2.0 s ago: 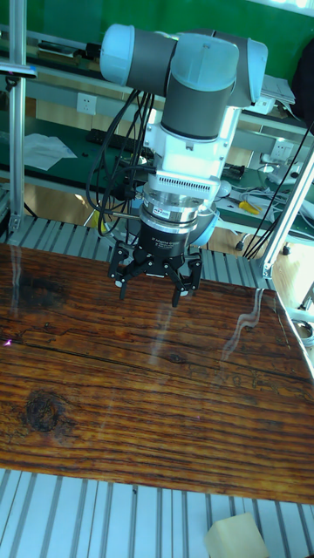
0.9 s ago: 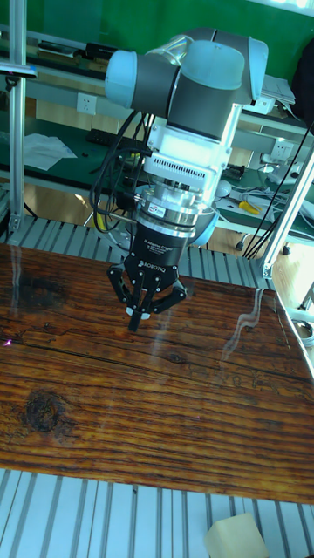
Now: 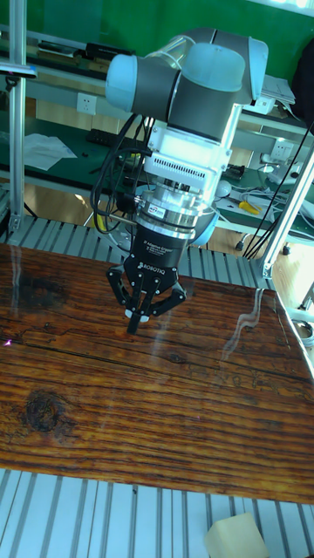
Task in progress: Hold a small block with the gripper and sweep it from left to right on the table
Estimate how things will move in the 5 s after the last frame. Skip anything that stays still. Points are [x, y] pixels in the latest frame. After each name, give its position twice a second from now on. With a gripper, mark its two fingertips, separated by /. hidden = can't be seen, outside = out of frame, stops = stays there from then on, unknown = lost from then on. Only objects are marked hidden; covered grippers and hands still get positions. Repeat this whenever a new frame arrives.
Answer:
black two-finger gripper: [129, 333]/[133, 334] [128, 333]/[132, 334] [126, 334]/[130, 335] [131, 333]/[136, 334] [136, 328]/[140, 329] [125, 331]/[130, 332] [123, 332]/[127, 333] [124, 330]/[129, 331] [127, 331]/[131, 332] [129, 333]/[133, 334] [135, 332]/[140, 333]

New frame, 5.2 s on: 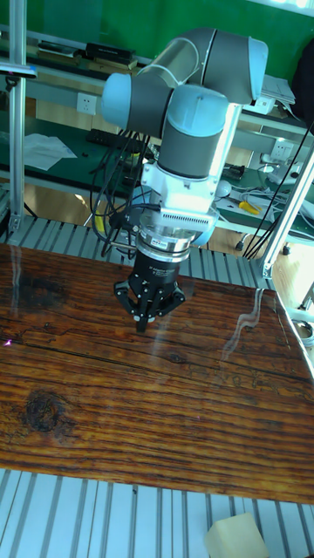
black two-finger gripper: [138, 331]/[143, 332] [130, 329]/[134, 329] [92, 326]/[96, 326] [44, 323]/[49, 323] [42, 323]/[47, 323] [41, 323]/[46, 323] outside outside outside outside outside

